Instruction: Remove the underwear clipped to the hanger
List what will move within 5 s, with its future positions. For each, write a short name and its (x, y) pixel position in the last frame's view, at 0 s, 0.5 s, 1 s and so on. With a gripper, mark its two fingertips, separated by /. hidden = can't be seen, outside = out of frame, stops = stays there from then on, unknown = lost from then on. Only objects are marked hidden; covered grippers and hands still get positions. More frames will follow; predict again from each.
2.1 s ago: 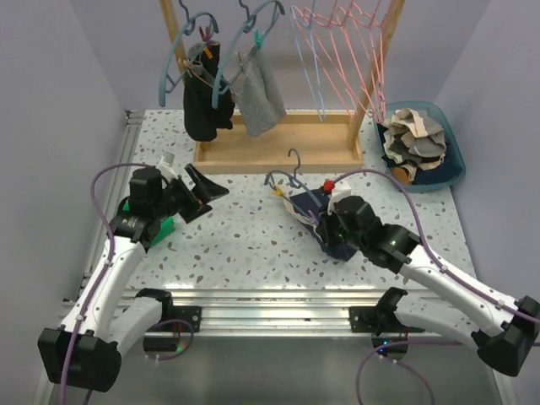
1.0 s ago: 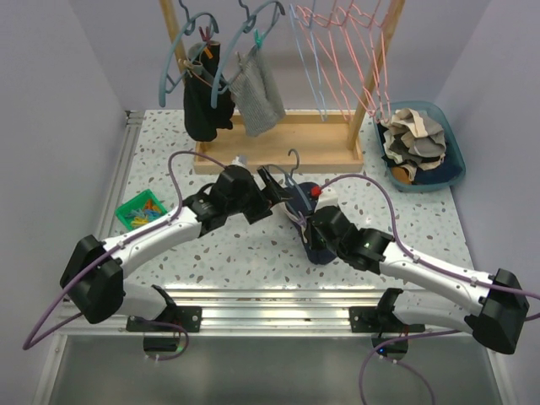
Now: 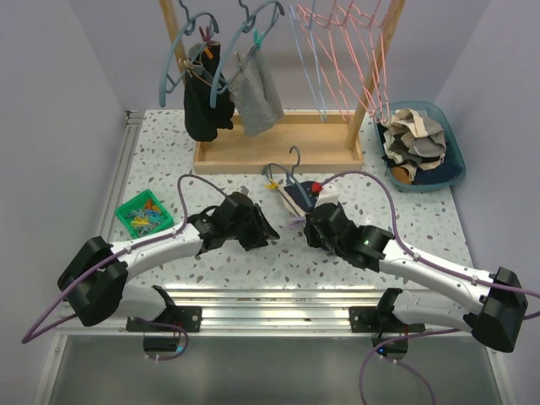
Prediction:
blue-grey plastic hanger: (293, 186) (295, 186) (298, 186) (298, 186) (300, 186) (301, 187) (304, 191) (304, 192) (304, 193) (302, 196) (300, 198)
navy underwear with beige waistband: (310, 215) (311, 215) (313, 215) (314, 216) (316, 220) (313, 225) stops
lilac clothespin: (297, 221) (299, 221) (302, 220) (303, 220) (305, 221) (292, 217) (234, 210) (145, 217) (147, 220) (147, 220) hidden
robot's left gripper: (268, 242)/(279, 236) (260, 220)/(279, 203) (280, 232)/(295, 213) (292, 233)/(303, 215) (301, 221)/(302, 220) (290, 211)/(290, 210) (222, 208)/(223, 208) (138, 210)/(139, 210) (133, 216)/(154, 193) (201, 215)/(220, 197) (238, 215)/(255, 196)
robot's right gripper: (306, 230)/(309, 229) (308, 230)/(311, 229) (308, 230)/(311, 229) (309, 229)/(312, 229) (309, 229)/(313, 229) (312, 231)/(315, 231) (314, 233)/(318, 233) (315, 234)/(318, 234) (315, 235)/(318, 234) (314, 239)/(317, 239) (313, 241)/(316, 240)

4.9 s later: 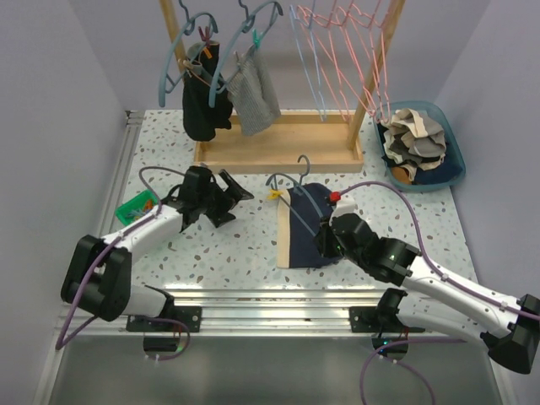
blue-grey plastic hanger: (300, 197) (298, 200) (298, 200) (298, 200) (300, 199) (302, 199) (303, 199) (306, 198) (310, 156) (304, 71) (294, 26)
yellow clothespin: (273, 195) (270, 198) (270, 198) (270, 199) (271, 195) (227, 194) (157, 202) (149, 219) (148, 223) hidden hidden
robot's left gripper: (235, 215)/(252, 196) (250, 209)/(266, 189) (262, 213)/(275, 192) (268, 205)/(273, 196) (270, 196)/(270, 195) (228, 183)/(228, 183) (146, 212)/(147, 211) (136, 225)/(153, 200) (149, 217)/(165, 192) (157, 221)/(173, 197) (160, 222)/(176, 198)
robot's right gripper: (313, 240)/(316, 239) (312, 242)/(315, 241) (312, 242)/(315, 241) (313, 241)/(315, 240) (313, 241)/(316, 240) (316, 241)/(319, 240) (316, 242)/(319, 242) (319, 242)/(322, 241) (336, 214)/(339, 213) (324, 136)/(329, 134) (305, 89)/(310, 88)

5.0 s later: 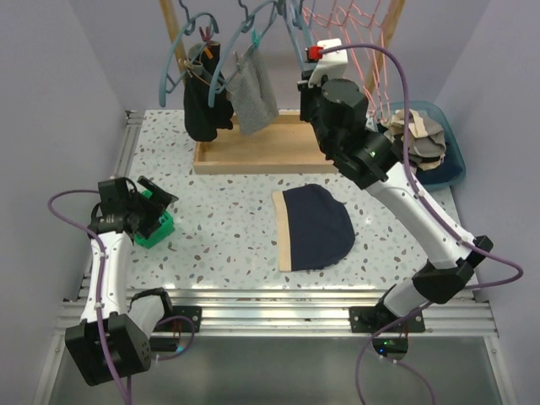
blue-grey plastic hanger: (294, 22) (290, 19) (285, 34) (289, 44) stops
navy underwear with beige waistband: (311, 228) (311, 228) (311, 228) (311, 228) (311, 228) (318, 227) (364, 195) (419, 120) (402, 126) (403, 124) (407, 123)
robot's left gripper: (160, 223)/(176, 198) (163, 223)/(178, 199) (164, 222)/(179, 198) (167, 221)/(181, 197) (168, 223)/(183, 199) (168, 225)/(182, 201) (169, 226)/(183, 202) (179, 226)/(193, 203) (185, 224)/(199, 201) (188, 218)/(200, 196) (190, 202)/(201, 182)
robot's right gripper: (306, 86)/(310, 85) (294, 77)/(298, 77) (279, 98)/(312, 93) (297, 226)/(326, 214) (298, 223)/(324, 218) (313, 223)/(314, 222) (378, 177)/(378, 177) (445, 80)/(445, 80) (420, 129)/(420, 129) (408, 115)/(426, 132) (438, 55)/(463, 80)

